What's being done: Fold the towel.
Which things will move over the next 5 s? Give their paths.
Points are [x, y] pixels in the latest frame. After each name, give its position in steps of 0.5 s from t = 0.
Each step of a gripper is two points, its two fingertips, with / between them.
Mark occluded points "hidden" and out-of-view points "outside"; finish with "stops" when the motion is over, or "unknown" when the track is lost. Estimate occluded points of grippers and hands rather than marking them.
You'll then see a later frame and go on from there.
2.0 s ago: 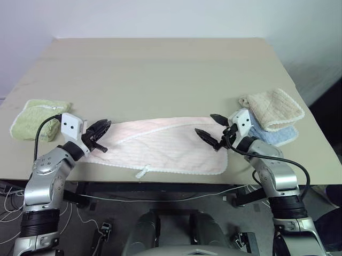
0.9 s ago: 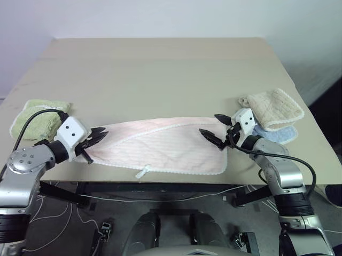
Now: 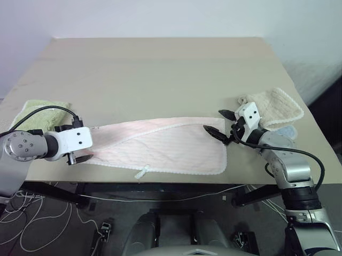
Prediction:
pink towel: [155, 145] [155, 145] [155, 145] [154, 145] [154, 145] [154, 145] [152, 129] [155, 67] [153, 122] [154, 134] [155, 134]
left gripper: [90, 138]/[94, 155] [93, 146]/[95, 151] [94, 140]/[95, 141] [91, 141]/[92, 142] [90, 143]/[91, 145] [91, 143]/[92, 145] [84, 97]/[85, 98] [60, 44]/[61, 46] [62, 115]/[63, 118] [68, 132]/[69, 135] [78, 128]/[79, 130]
right gripper: [218, 111]/[203, 125] [217, 110]/[202, 125] [220, 110]/[205, 128] [222, 106]/[214, 128] [216, 105]/[212, 125] [214, 121]/[215, 124] [227, 86]/[227, 89] [251, 37]/[251, 41] [245, 123]/[244, 127] [240, 138]/[238, 143] [232, 127]/[230, 131]

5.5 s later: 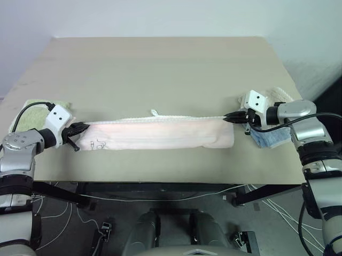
pink towel: [156, 133] [155, 132] [154, 132] [154, 132] [154, 132] [154, 132] [160, 132] [179, 132] [164, 133] [156, 134] [155, 134]
left gripper: [88, 124]/[89, 126] [85, 119]/[94, 127] [65, 112]/[86, 120] [86, 112]/[105, 125] [125, 122]/[137, 141] [128, 124]/[141, 142] [129, 124]/[142, 143] [132, 125]/[144, 143] [135, 126]/[148, 143] [136, 129]/[149, 146] [133, 130]/[147, 146]
right gripper: [224, 116]/[223, 119] [224, 111]/[221, 123] [244, 95]/[231, 114] [238, 122]/[227, 127] [223, 149]/[218, 138] [220, 147]/[215, 130] [226, 139]/[225, 135] [243, 136]/[242, 133] [197, 137]/[196, 135] [175, 144]/[174, 143] [173, 138]/[172, 138]

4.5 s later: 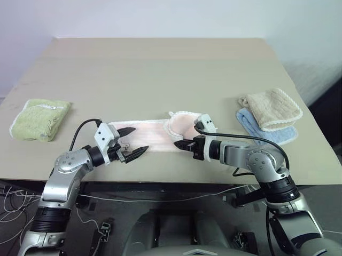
pink towel: [156, 134] [155, 134] [155, 134] [154, 135] [154, 135] [156, 135] [158, 135] [141, 131] [132, 129] [146, 131] [146, 134]
left gripper: [136, 129]/[149, 146] [133, 130]/[147, 146] [127, 132]/[143, 144] [119, 143]/[134, 151] [108, 151]/[113, 148] [107, 149]/[111, 143] [114, 144]/[116, 140] [92, 131]/[94, 129] [102, 124]/[104, 123] [149, 132]/[153, 136] [151, 135]/[161, 147]
right gripper: [175, 144]/[174, 143] [173, 138]/[172, 138] [179, 124]/[179, 126] [176, 125]/[175, 126] [179, 108]/[178, 110] [180, 106]/[180, 108] [182, 108]/[182, 110] [186, 109]/[185, 111] [190, 108]/[189, 110] [192, 109]/[192, 110] [194, 108]/[193, 110]

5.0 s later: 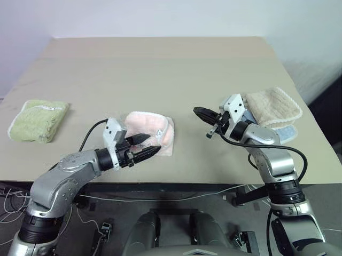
pink towel: [146, 134] [146, 134] [146, 135] [146, 135] [148, 135] [151, 134] [156, 134] [159, 134] [77, 73] [39, 73] [35, 96]
left gripper: [151, 135]/[161, 147] [123, 115]/[134, 121] [133, 134]/[135, 135] [117, 129]/[120, 127] [118, 134]/[121, 129] [131, 139]/[133, 134] [140, 142]/[142, 139] [148, 143]/[149, 141] [67, 74]/[68, 72] [43, 78]/[48, 75] [66, 111]/[77, 106]
right gripper: [194, 108]/[193, 110] [176, 114]/[176, 116] [162, 138]/[161, 140] [170, 134]/[170, 136] [182, 131]/[181, 132] [188, 130]/[188, 132] [190, 129]/[189, 131] [192, 129]/[192, 130] [196, 125]/[195, 127] stops

